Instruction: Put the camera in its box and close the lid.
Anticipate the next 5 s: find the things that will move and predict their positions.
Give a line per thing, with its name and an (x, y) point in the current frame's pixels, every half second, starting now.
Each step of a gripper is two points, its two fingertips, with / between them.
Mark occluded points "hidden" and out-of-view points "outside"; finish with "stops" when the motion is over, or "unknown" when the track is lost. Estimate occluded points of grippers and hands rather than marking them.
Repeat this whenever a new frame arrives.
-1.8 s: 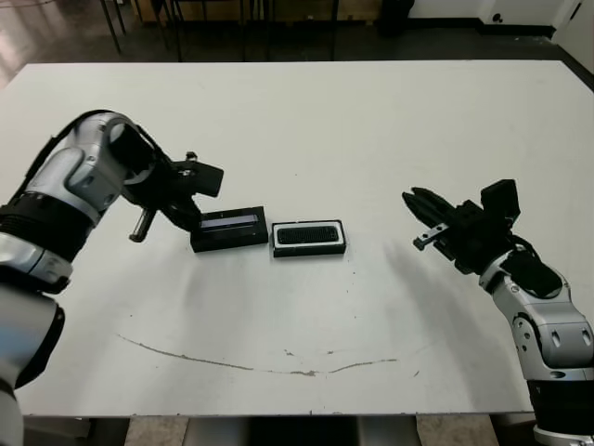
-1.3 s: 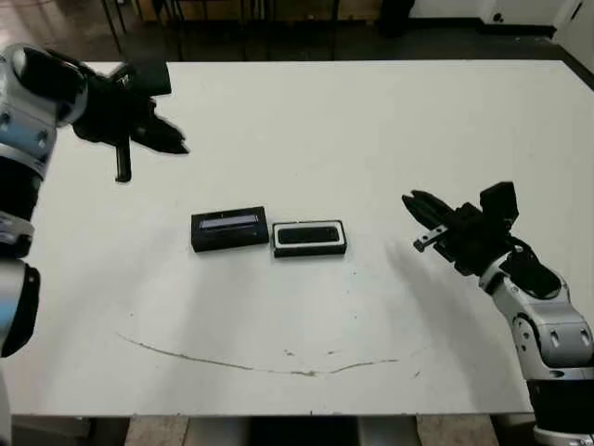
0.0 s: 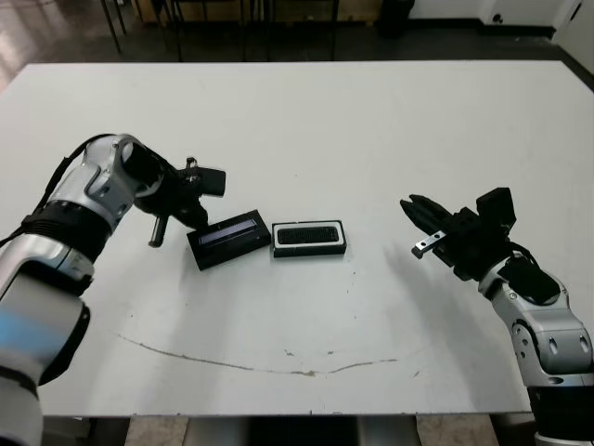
black box lid: (229, 240) (230, 245) (230, 250) (231, 256) (231, 256) (231, 256) (231, 256) (233, 255) (240, 247) (232, 211) (230, 185)
left gripper: (209, 224)/(206, 231) (192, 204)/(207, 219) (176, 184)/(207, 207) (160, 164)/(208, 195) (185, 201)/(233, 248) (204, 232)/(251, 286) (205, 248)/(248, 299) (212, 257)/(245, 292) (217, 255)/(250, 280) (209, 219)/(243, 245) (206, 191)/(239, 218)

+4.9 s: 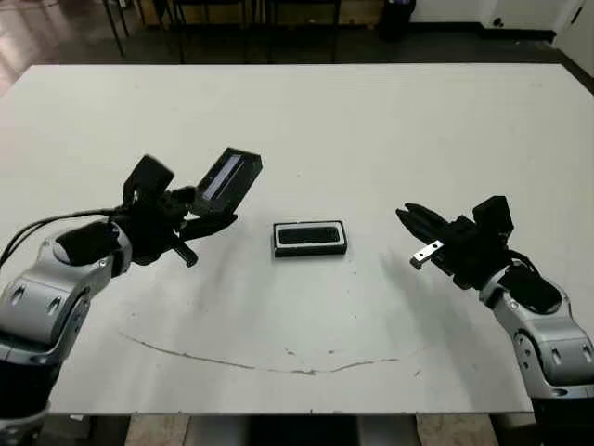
black box lid: (226, 183) (245, 195) (264, 207) (283, 219) (292, 223) (300, 226) (302, 228) (303, 229) (307, 230) (313, 231) (316, 235)
left gripper: (202, 190)/(238, 216) (220, 196)/(245, 226) (238, 203)/(253, 236) (256, 210)/(261, 246) (263, 215)/(266, 250) (271, 219)/(271, 254) (272, 222)/(271, 257) (273, 224)/(270, 259) (276, 224)/(274, 260) (282, 224)/(279, 259) (285, 227)/(281, 261)
right gripper: (395, 210)/(405, 203) (399, 210)/(408, 203) (402, 209)/(412, 203) (406, 209)/(416, 203) (406, 210)/(416, 204) (406, 211)/(416, 205) (406, 211)/(416, 206) (407, 212)/(417, 206) (407, 211)/(417, 206) (409, 210)/(419, 204) (412, 207)/(422, 201)

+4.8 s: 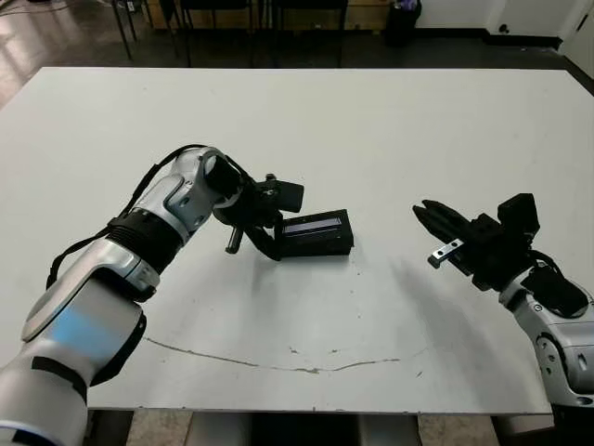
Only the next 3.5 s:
left gripper: (284, 226)/(279, 260) (288, 228)/(283, 261) (287, 229)/(280, 261) (273, 212)/(260, 260) (191, 179)/(211, 236) (281, 180)/(303, 198) (313, 212)/(323, 217) (303, 229)/(313, 233)
right gripper: (412, 206)/(422, 201) (413, 207)/(422, 202) (413, 212)/(422, 207) (407, 210)/(417, 204) (401, 201)/(411, 195) (399, 191)/(409, 186) stops

